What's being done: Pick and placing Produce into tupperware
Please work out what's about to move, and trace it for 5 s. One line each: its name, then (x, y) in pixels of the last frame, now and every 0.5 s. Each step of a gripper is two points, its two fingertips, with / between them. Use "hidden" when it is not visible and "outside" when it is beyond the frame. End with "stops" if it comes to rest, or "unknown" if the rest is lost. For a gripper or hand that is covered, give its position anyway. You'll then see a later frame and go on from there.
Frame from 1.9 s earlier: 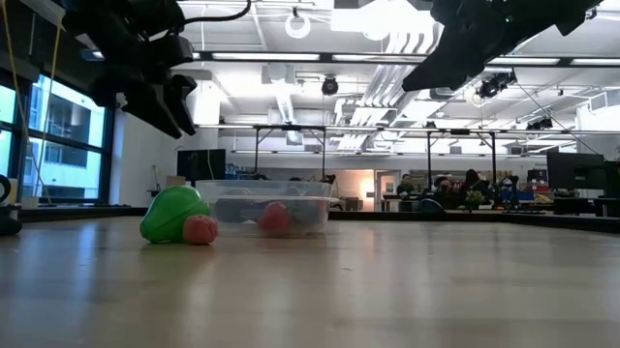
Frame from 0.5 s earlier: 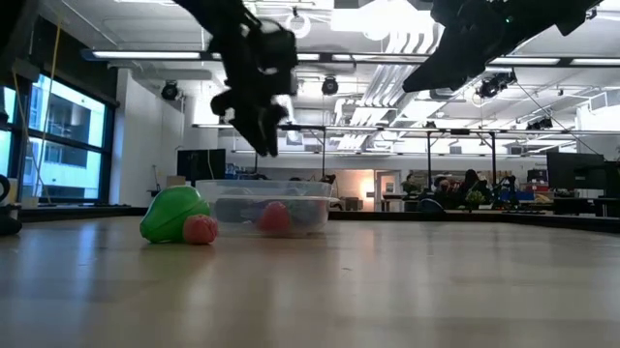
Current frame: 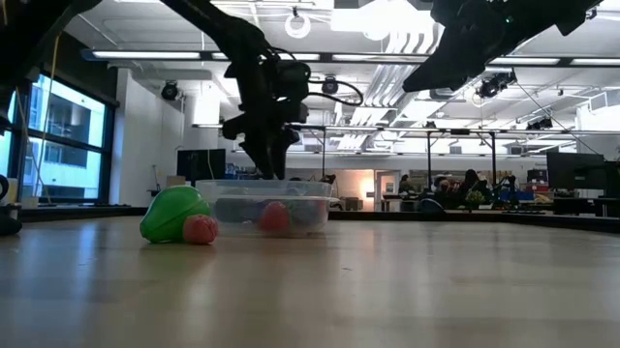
light green toy pear: hidden hidden hidden hidden hidden (281, 184) (263, 141) (245, 152) (239, 170) (241, 175) (239, 187)
robot's left gripper: (279, 178)/(269, 178) (280, 185)/(266, 185) (278, 212)/(264, 210) (282, 220)/(269, 219) (285, 219)/(274, 218) (285, 193)/(275, 192) (273, 134)/(262, 131) (249, 167)/(231, 164) (245, 184)/(227, 181) (248, 184)/(229, 181) (248, 198)/(230, 196)

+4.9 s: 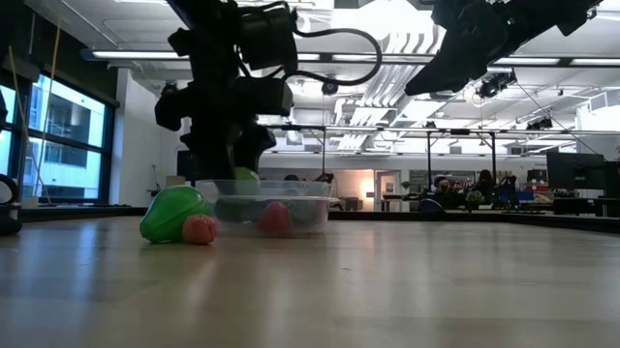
light green toy pear: (241, 185) (228, 198) (220, 204) stops
large green toy avocado: (175, 215) (175, 215) (175, 215) (175, 215) (175, 215) (164, 215) (123, 214) (86, 213) (87, 213) (120, 214) (126, 214)
small round red toy fruit: (200, 230) (200, 230) (200, 230) (200, 230) (200, 230) (207, 231) (234, 233) stops
robot's left gripper: (251, 197)/(233, 196) (249, 198)/(228, 198) (252, 167)/(234, 163) (170, 132)/(169, 124) (180, 176)/(205, 165) (170, 200)/(201, 188) (166, 227)/(198, 217) (165, 218)/(175, 214) (137, 216)/(147, 208) (124, 192)/(125, 185) (128, 192)/(129, 186)
robot's right gripper: (406, 90)/(405, 93) (406, 90)/(405, 93) (407, 90)/(405, 93) (407, 91)/(406, 94) (408, 93)/(407, 96) (411, 96)/(410, 99) (416, 104)/(415, 106) (420, 109)/(419, 111) stops

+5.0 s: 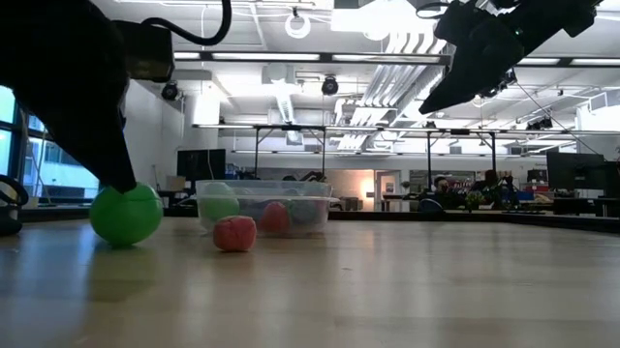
large green toy avocado: (126, 214) (136, 214) (145, 214) (147, 214) (152, 214) (153, 214) (153, 213) (159, 197) (189, 152) (240, 120) (261, 160)
robot's left gripper: (128, 192)/(129, 186) (145, 212)/(160, 211) (155, 215)/(169, 218) (159, 223)/(170, 229) (156, 229)/(166, 234) (157, 228)/(166, 233) (159, 227)/(168, 231) (162, 226)/(170, 230) (181, 172)/(193, 167) (246, 126)/(260, 123) (264, 178)/(278, 179)

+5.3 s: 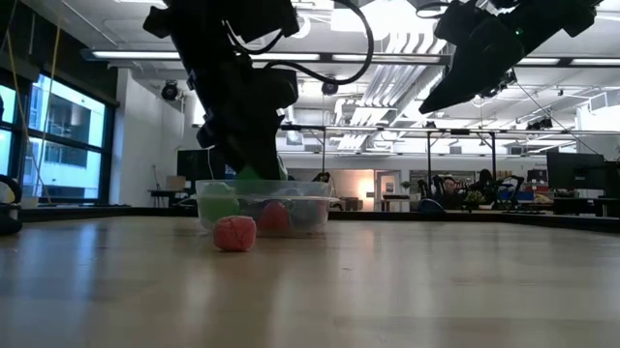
large green toy avocado: (261, 178) (253, 198) (255, 199) (251, 201) stops
robot's left gripper: (262, 187)/(276, 187) (258, 194)/(272, 195) (261, 195)/(276, 197) (266, 176)/(281, 177) (236, 137)/(229, 129) (242, 185)/(219, 190) (246, 217)/(221, 218) (243, 242)/(215, 246) (245, 242)/(228, 245) (244, 242)/(231, 245) (243, 240)/(232, 242)

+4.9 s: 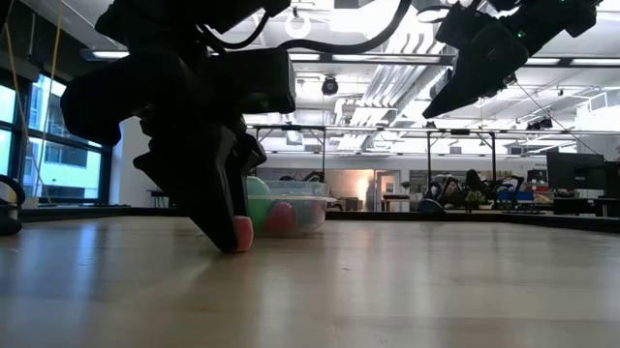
small round red toy fruit: (233, 234) (243, 185) (270, 121) (278, 148) (277, 179) (277, 185) (277, 186) hidden hidden hidden hidden
robot's left gripper: (244, 242)/(233, 245) (252, 202)/(242, 202) (279, 94)/(278, 93) (282, 163)/(281, 163) (278, 186)/(278, 185) (276, 190)/(277, 190) (276, 190)/(277, 190) (277, 189)/(278, 189) (278, 189)/(279, 189) (273, 126)/(273, 126) (254, 58)/(261, 62)

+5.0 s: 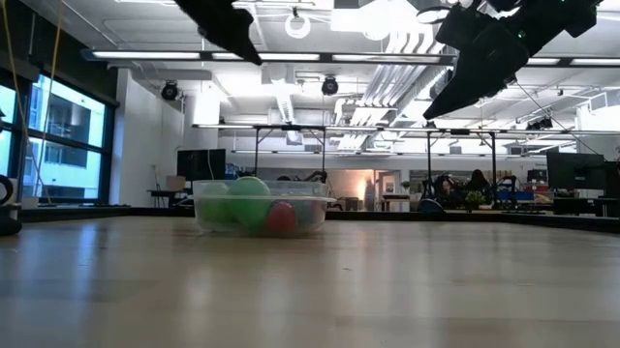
robot's left gripper: (254, 58)/(261, 62) (235, 98)/(239, 98) (240, 58)/(242, 53) outside outside (127, 2)/(127, 1) (122, 22)/(122, 22) (146, 41)/(146, 41) (156, 54)/(156, 54) (165, 85)/(165, 85) (158, 117)/(158, 117)
robot's right gripper: (426, 115)/(424, 117) (427, 116)/(425, 118) (427, 116)/(425, 118) (427, 116)/(425, 118) (425, 115)/(423, 117) (406, 79)/(406, 86) outside outside outside (477, 23)/(477, 23) (470, 101)/(470, 101)

